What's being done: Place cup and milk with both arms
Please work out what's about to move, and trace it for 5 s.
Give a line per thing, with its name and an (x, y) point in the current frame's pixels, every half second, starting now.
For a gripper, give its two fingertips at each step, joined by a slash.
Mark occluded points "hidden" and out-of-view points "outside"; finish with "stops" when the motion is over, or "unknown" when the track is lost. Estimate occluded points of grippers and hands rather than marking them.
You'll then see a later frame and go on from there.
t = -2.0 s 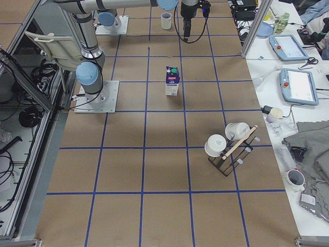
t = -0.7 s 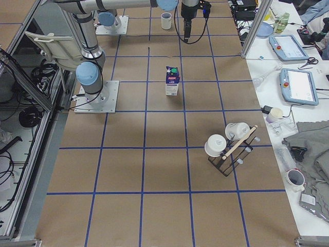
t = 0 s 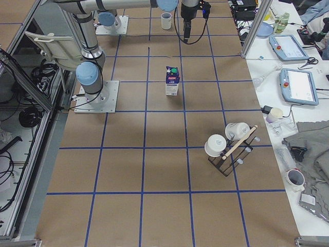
white cup: (166, 21) (166, 21) (166, 21) (166, 21) (166, 21) (166, 21) (166, 21) (169, 21) (175, 20) hidden hidden
black gripper: (186, 43)/(186, 39) (186, 42)/(186, 39) (186, 42)/(186, 39) (185, 43)/(185, 39) (185, 43)/(185, 39) (186, 45)/(186, 41) (187, 47)/(187, 43) (187, 49)/(187, 45) (188, 50)/(188, 46) (186, 58)/(186, 53) (182, 69)/(182, 65)

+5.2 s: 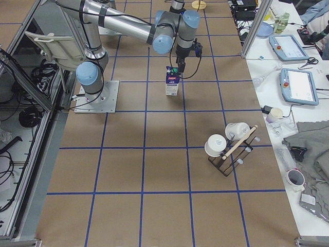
blue and white milk carton: (172, 81) (174, 79) (176, 76) (178, 74) (174, 61) (170, 50) stops
black gripper: (181, 73)/(181, 68) (181, 70)/(181, 66) (181, 67)/(181, 64) (180, 64)/(180, 61) (175, 49)/(175, 47) (171, 38)/(171, 35) (174, 38)/(174, 35) (176, 38)/(176, 34) (178, 37)/(178, 34) (177, 37)/(177, 33) (175, 37)/(175, 34)

